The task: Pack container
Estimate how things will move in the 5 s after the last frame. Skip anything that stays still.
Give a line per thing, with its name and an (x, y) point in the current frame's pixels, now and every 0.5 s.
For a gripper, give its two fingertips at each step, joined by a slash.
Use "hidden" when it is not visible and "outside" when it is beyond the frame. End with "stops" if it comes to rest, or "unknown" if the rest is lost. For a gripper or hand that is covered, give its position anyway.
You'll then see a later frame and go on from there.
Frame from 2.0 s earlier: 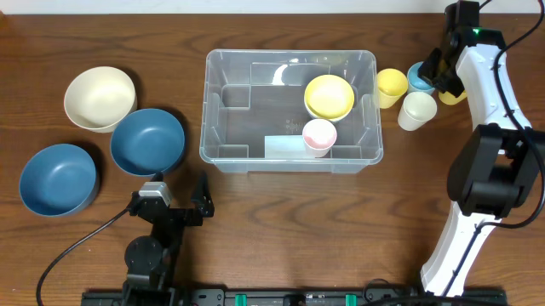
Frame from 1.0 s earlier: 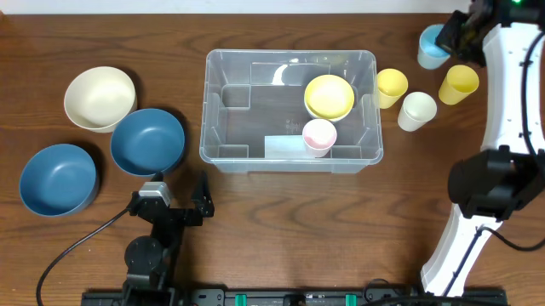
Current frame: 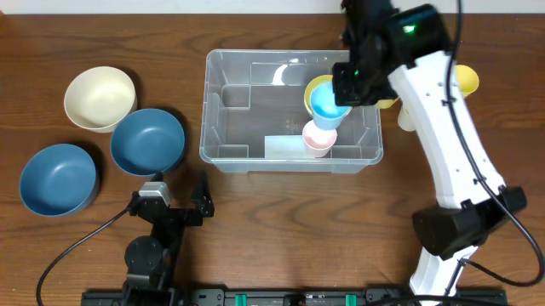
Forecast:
light blue cup: (330, 105) (320, 126) (319, 132) stops
white cup: (417, 111) hidden hidden (417, 111) (417, 111) (417, 111) (418, 110) (418, 109) (402, 87) (336, 106) (322, 123)
robot's right gripper: (349, 99)/(349, 99) (337, 117)/(337, 117) (324, 119)/(346, 117) (385, 92)/(407, 96) (438, 108)/(457, 116) (434, 111)/(450, 120) (427, 113)/(437, 118) (428, 120)/(428, 120) (430, 81)/(430, 81) (347, 108)/(347, 108) (339, 123)/(339, 123)

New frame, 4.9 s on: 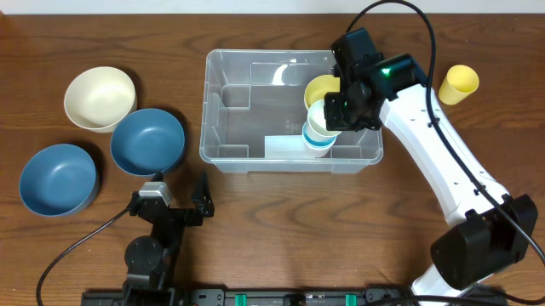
white cup: (323, 121) (321, 131) stops
yellow cup: (458, 85) (458, 85) (458, 85) (458, 85) (458, 85) (458, 87) (458, 88) (425, 67) (354, 83) (330, 123) (320, 130)
robot's right gripper: (338, 121)/(338, 121) (333, 128)/(345, 128) (331, 117)/(353, 118) (446, 66)/(471, 81) (463, 80)/(482, 96) (458, 94)/(472, 106) (467, 106)/(467, 106) (474, 54)/(474, 54) (358, 90)/(358, 90) (346, 128)/(346, 128) (323, 133)/(353, 132)

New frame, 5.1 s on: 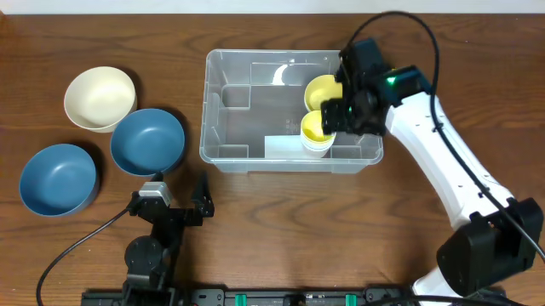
yellow cup: hidden (390, 88) (391, 90) (392, 94) (406, 92) (412, 66) (336, 102) (324, 128) (318, 126) stops
robot's right gripper: (322, 122)/(352, 122) (386, 80)/(416, 89) (388, 84)/(413, 95) (401, 99)/(408, 102) (422, 107)/(422, 107) (423, 68)/(423, 68) (348, 107)/(348, 107) (331, 134)/(347, 135) (324, 119)/(351, 119) (395, 78)/(438, 95) (459, 83)/(495, 113)

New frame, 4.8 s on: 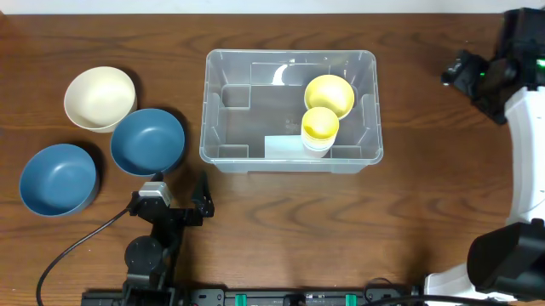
robot's left gripper: (162, 174)/(203, 173) (163, 174)/(203, 173) (147, 188)/(190, 180) (135, 151)/(185, 144) (136, 155)/(175, 133) (127, 168)/(155, 134) (135, 175)/(156, 146) (152, 171)/(153, 169) (150, 170)/(150, 170) (144, 159)/(146, 158) (155, 158)/(167, 153)
robot's right gripper: (452, 76)/(490, 105) (458, 85)/(494, 115) stops

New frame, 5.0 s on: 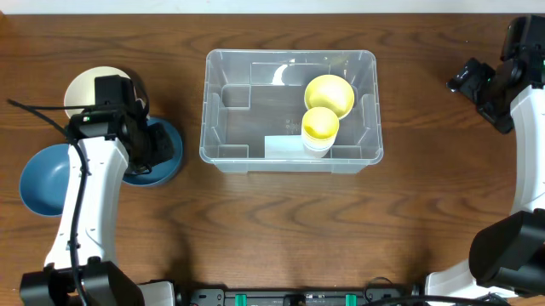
dark blue bowl: (146, 152) (146, 152) (146, 152) (135, 163) (135, 163) (137, 159) (127, 146) (158, 99) (182, 68) (232, 64) (254, 87)
robot's left gripper: (155, 158)/(167, 153) (152, 158)/(175, 152) (159, 165)/(181, 162) (170, 163)/(171, 163) (169, 161)/(170, 161) (169, 150)/(170, 150) (153, 128)/(154, 128) (195, 102)/(196, 102) (220, 76)/(221, 76) (265, 91)/(266, 92) (282, 109)/(283, 109)

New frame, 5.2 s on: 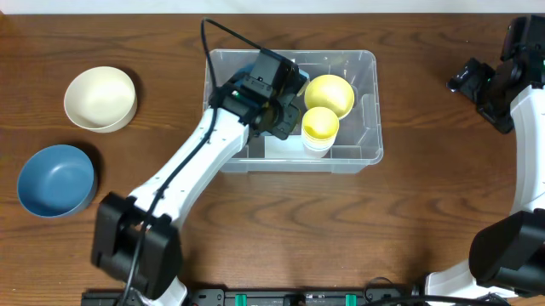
dark blue bowl: (263, 97) (265, 106) stops
cream bowl: (100, 99) (100, 99) (100, 99) (100, 99) (100, 99) (100, 99) (100, 104) (100, 114) (87, 70) (177, 55) (250, 70)
robot's left gripper: (284, 116)/(285, 116) (285, 118)/(287, 119) (281, 112)/(293, 120) (254, 86)/(278, 94) (140, 71)/(176, 66) (112, 86)/(142, 78) (127, 110)/(145, 106) (135, 108)/(136, 107) (137, 59)/(138, 59) (253, 70)/(254, 71) (290, 96)/(291, 97)

